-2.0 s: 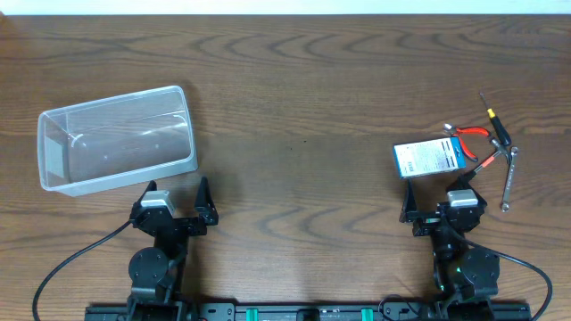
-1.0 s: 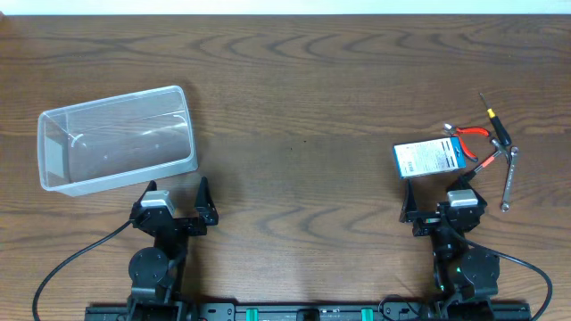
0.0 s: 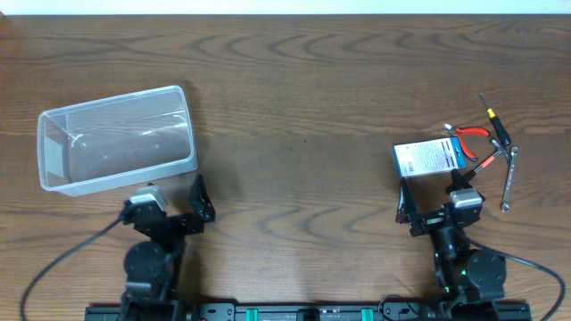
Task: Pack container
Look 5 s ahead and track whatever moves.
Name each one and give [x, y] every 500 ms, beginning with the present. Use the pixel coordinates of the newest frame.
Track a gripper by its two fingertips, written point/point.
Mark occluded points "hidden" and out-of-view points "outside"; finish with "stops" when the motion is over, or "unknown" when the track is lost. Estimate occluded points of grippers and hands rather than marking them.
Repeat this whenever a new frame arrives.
clear plastic container: [118, 140] [118, 140] [118, 140] [118, 140] [151, 129] [218, 118] [270, 109] [292, 104] [293, 103] [293, 103] [297, 118]
robot's left gripper: [152, 182]/[196, 173] [101, 147]/[152, 128] outside/[1, 138] [25, 168]/[26, 167] [64, 129]/[65, 129] [150, 107]/[151, 107] [204, 116]/[205, 116] [219, 105]/[220, 105] [217, 79]/[218, 79] [288, 108]/[289, 108] [316, 153]/[316, 154]
robot's right gripper: [402, 178]/[451, 170] [393, 147]/[441, 138] [397, 125]/[403, 124] [395, 139]/[404, 138] [394, 141]/[405, 140] [394, 141]/[405, 139] [395, 139]/[408, 137] stops

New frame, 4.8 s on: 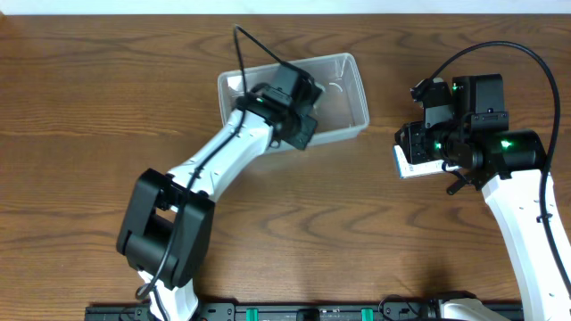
clear plastic container: [294, 104] [302, 138] [299, 135] [297, 132] [296, 131] [296, 131] [294, 125] stops
robot's left gripper: [305, 131]/[306, 132] [305, 149]/[306, 149] [230, 100]/[231, 100] [249, 118]/[250, 118] [243, 102]/[244, 102] [251, 105]/[251, 105] [250, 100]/[250, 100] [246, 106]/[255, 107] [114, 113]/[160, 96] [102, 121]/[148, 101] [104, 127]/[149, 106]
robot's right gripper: [396, 136]/[409, 134] [397, 136]/[410, 134] [397, 138]/[411, 136] [397, 139]/[411, 136] [397, 140]/[411, 138] [397, 140]/[411, 137] [397, 141]/[412, 138] [383, 145]/[422, 138] [480, 129]/[518, 163] [444, 115]/[464, 155] [427, 125]/[440, 166]

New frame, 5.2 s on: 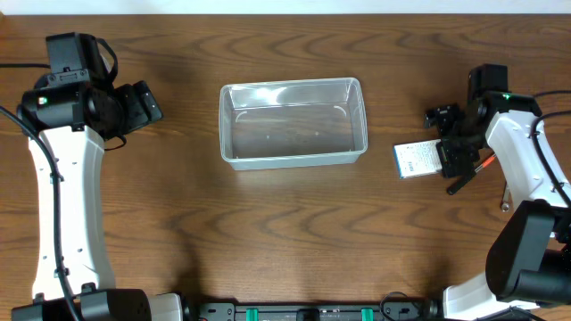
white and blue box: [429, 158] [429, 158] [429, 158] [429, 158] [428, 158] [426, 158] [422, 151] [380, 73] [306, 103] [310, 141] [310, 145]
robot's right gripper: [428, 131]/[439, 172] [435, 130]/[442, 170] [432, 137]/[444, 175] [426, 137]/[439, 173] [416, 140]/[430, 174] [417, 146]/[428, 172] [411, 141]/[429, 163] [357, 77]/[390, 79] [299, 114]/[318, 88] [306, 153]/[317, 128] [307, 160]/[317, 135]

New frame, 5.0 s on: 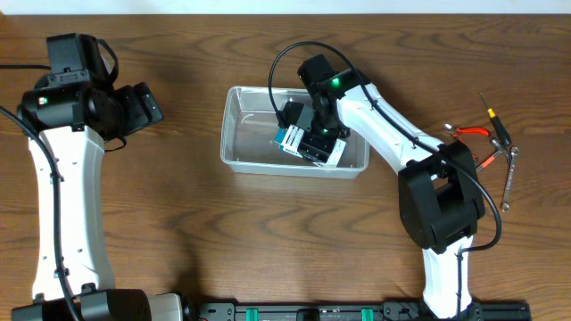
clear plastic container: [295, 132] [296, 135] [296, 137] [297, 139] [297, 139] [297, 139] [297, 139] [297, 139] [297, 139] [294, 144] [294, 148]
white and blue box: [310, 145] [312, 150] [314, 154] [316, 158] [316, 158] [316, 158] [316, 158] [316, 158] [316, 158] [314, 161] [314, 164]
robot's left gripper: [104, 130]/[150, 110] [104, 130]/[150, 110] [105, 130]/[151, 110] [173, 108]/[221, 114] [217, 134]/[247, 145] [232, 151]/[235, 152] [235, 145]/[236, 146] [233, 157]/[234, 157] [240, 148]/[241, 148] [235, 172]/[236, 172] [246, 179]/[247, 179]
robot's right gripper: [307, 160]/[317, 135] [316, 175]/[320, 150] [313, 170]/[321, 137] [332, 80]/[332, 79] [438, 34]/[440, 34] [445, 40]/[446, 40] [445, 40]/[446, 40] [445, 41]/[446, 41] [445, 41]/[446, 41] [448, 40]/[449, 40] [449, 40]/[451, 40]

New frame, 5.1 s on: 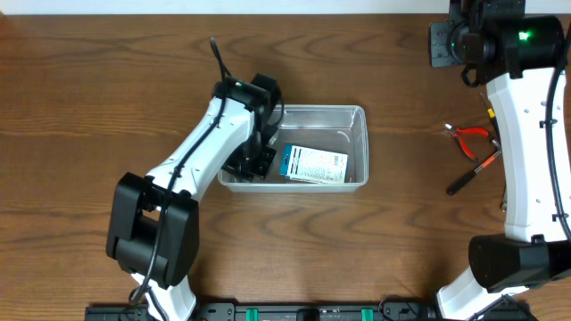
small black-handled hammer: [478, 167] [478, 167] [478, 167] [478, 167] [478, 167] [478, 167] [479, 168] [475, 166] [472, 169] [459, 118] [329, 96]
robot's left gripper: [248, 180]/[249, 180] [199, 118]/[242, 131] [112, 102]/[169, 97] [113, 107]/[169, 102] [113, 109]/[169, 104] [113, 110]/[169, 105] [113, 110]/[169, 105] [113, 110]/[169, 104] [113, 111]/[169, 104] [113, 111]/[169, 104] [101, 116]/[157, 106]
robot's right gripper: [448, 40]/[452, 40] [443, 49]/[494, 54] [496, 102]/[536, 135] [480, 126]/[515, 156] [479, 137]/[507, 168] [479, 141]/[505, 171] [476, 143]/[502, 172] [483, 152]/[491, 161] [485, 163]/[486, 164] [470, 95]/[471, 96] [311, 77]/[312, 76]

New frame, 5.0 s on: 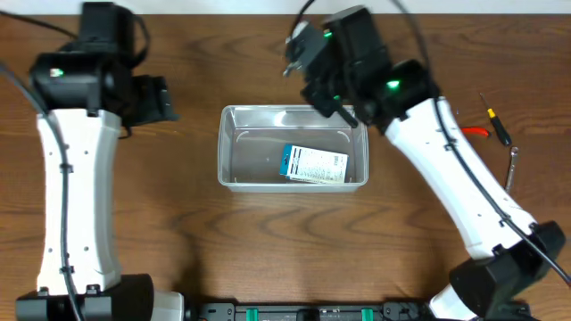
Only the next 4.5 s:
small black-handled hammer: [319, 95] [310, 130] [299, 151] [284, 164] stops
robot's left gripper: [96, 117]/[152, 106] [38, 143]/[89, 113] [40, 141]/[91, 111] [40, 142]/[91, 112] [41, 143]/[92, 113] [40, 140]/[90, 110] stops
robot's right gripper: [307, 80]/[308, 78] [296, 125]/[297, 124] [295, 146]/[302, 129] [377, 42]/[411, 29] [441, 123]/[471, 110] [444, 140]/[470, 130] [442, 148]/[465, 139] [448, 152]/[468, 146] [456, 154]/[462, 152] [425, 128]/[428, 127]

